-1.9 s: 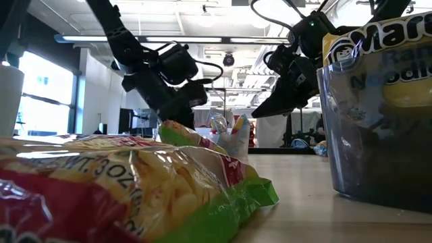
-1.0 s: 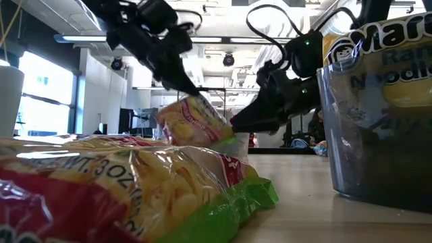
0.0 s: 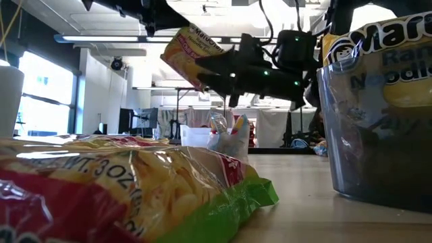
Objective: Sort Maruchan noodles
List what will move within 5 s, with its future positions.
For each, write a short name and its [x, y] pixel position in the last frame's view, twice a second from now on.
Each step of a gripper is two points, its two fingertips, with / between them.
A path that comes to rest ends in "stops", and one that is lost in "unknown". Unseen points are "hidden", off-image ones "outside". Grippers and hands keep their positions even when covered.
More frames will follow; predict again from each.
lime chili shrimp ramen packet: [194, 57] [191, 49] [188, 41] [187, 37] [188, 39] [189, 39] [191, 36] [191, 36] [185, 44] [172, 69] [162, 51]
robot's left gripper: [189, 24]/[189, 24] [185, 16]/[185, 16] [186, 12]/[186, 12] [185, 11]/[185, 11] [186, 10]/[186, 10] [185, 10]/[185, 10] [187, 3]/[187, 3] [187, 3]/[187, 3] [173, 13]/[173, 11] [154, 21]/[152, 13] [163, 32]/[158, 24]
robot's right gripper: [197, 66]/[198, 79] [201, 71]/[204, 83] [194, 47]/[194, 61] [197, 53]/[196, 65] [193, 46]/[195, 58] [193, 49]/[196, 60] [193, 49]/[199, 58] [191, 41]/[195, 50] [187, 45]/[189, 50] [182, 76]/[183, 77] [173, 60]/[175, 60]

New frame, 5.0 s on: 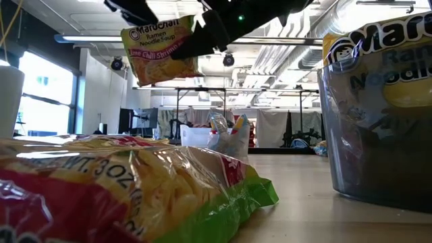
lime chili shrimp ramen packet: [162, 51] [162, 53] [124, 38] [87, 23] hidden hidden hidden hidden hidden hidden hidden
robot's left gripper: [163, 32]/[158, 24] [174, 45]/[168, 43] [169, 45]/[166, 44] [129, 33]/[121, 30] outside outside outside outside outside outside outside
robot's right gripper: [173, 60]/[175, 60] [174, 62]/[175, 62] [172, 57]/[174, 56] [195, 48]/[198, 45] [212, 77]/[213, 77] [210, 72]/[210, 72] [210, 70]/[210, 70] [210, 71]/[210, 71] [210, 71]/[210, 71] stops

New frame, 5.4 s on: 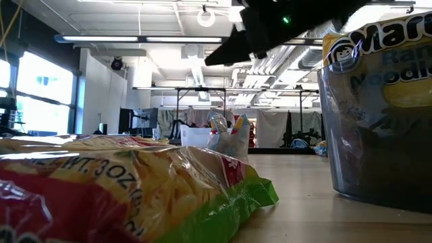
yellow ramen packet: [101, 146] [101, 146] [101, 146] [101, 146] [101, 146] [101, 146] [109, 146] [128, 148] [134, 148] [159, 149] [168, 149]
robot's left gripper: outside [102, 15]/[101, 15] [115, 99]/[117, 98] [90, 126]/[93, 126] [80, 149]/[81, 149] [110, 121]/[109, 120] [46, 144]/[46, 144] [139, 139]/[139, 139] [111, 141]/[111, 141] [173, 137]/[173, 137] [143, 115]/[143, 114]
robot's right gripper: [206, 67]/[206, 67] [242, 60]/[242, 60] [242, 87]/[242, 87] [245, 103]/[245, 103] [245, 103]/[245, 103] [244, 101]/[244, 101] [244, 102]/[244, 102] [244, 102]/[244, 102] [245, 103]/[245, 103] [245, 104]/[245, 104] [246, 106]/[246, 106]

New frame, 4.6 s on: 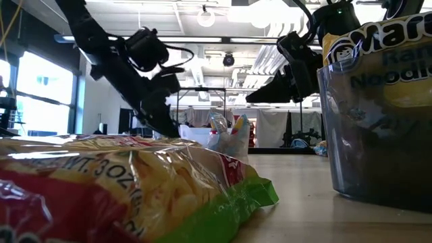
yellow ramen packet: [165, 149] [169, 149] [169, 149] [175, 149] [196, 131] [203, 121] [204, 119] [203, 115] [210, 101] [252, 49] hidden
robot's left gripper: [179, 140]/[179, 140] [123, 119]/[123, 117] [121, 151]/[119, 153] [143, 151]/[142, 151] [183, 112]/[183, 112] [197, 94]/[197, 94] [198, 91]/[198, 91] [198, 89]/[198, 89] [193, 76]/[194, 77] [168, 46]/[169, 46] [166, 46]/[166, 46]
robot's right gripper: [245, 104]/[245, 104] [246, 107]/[246, 107] [246, 106]/[246, 106] [245, 106]/[245, 106] [242, 101]/[241, 106] [220, 87]/[221, 102] [198, 98]/[198, 110] [193, 114]/[195, 125] [195, 106]/[196, 111] [245, 54]/[247, 61] [381, 21]/[384, 32]

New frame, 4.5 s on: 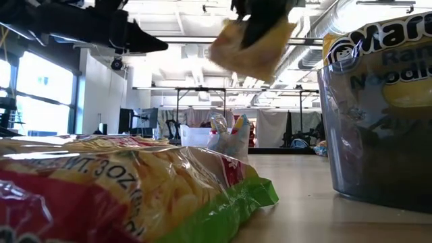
dark translucent plastic bin: [385, 128] [385, 128] [385, 128] [385, 128] [382, 128] [379, 127] [378, 126] [374, 125] stops
yellow ramen packet: [386, 103] [386, 103] [386, 103] [386, 103] [383, 102] [379, 101] [379, 99] [375, 95] stops
robot's right gripper: [245, 54]/[247, 61] [381, 21]/[384, 32] [422, 66]/[427, 76] outside [429, 96]/[431, 104] [426, 118]/[427, 124] outside outside outside [407, 48]/[402, 86] [382, 87]/[382, 88]

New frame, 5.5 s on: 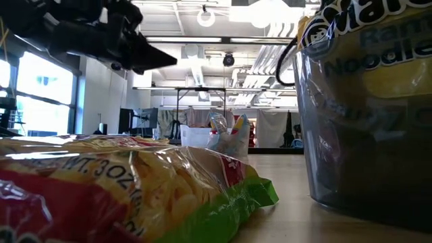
light blue ramen packet: hidden hidden [262, 153] [264, 153] [264, 151] [255, 131] [243, 88] [220, 96] [199, 153] stops
robot's left gripper: [178, 61]/[177, 61] [205, 91]/[205, 90] [221, 136]/[221, 137] [238, 149]/[235, 152] [234, 151]/[234, 151] [235, 105]/[235, 105] [229, 56]/[229, 56] [226, 29]/[226, 29] [197, 79]/[197, 78] [166, 126]/[166, 126] [172, 142]/[172, 142]
robot's right gripper: [384, 151]/[384, 151] [275, 135]/[275, 135] [276, 111]/[276, 111] [277, 111]/[277, 111] [284, 111]/[284, 111] [301, 98]/[301, 98] [296, 75]/[300, 98] [271, 49]/[272, 73] [251, 59]/[252, 81] [249, 90]/[251, 97] [248, 94]/[248, 96]

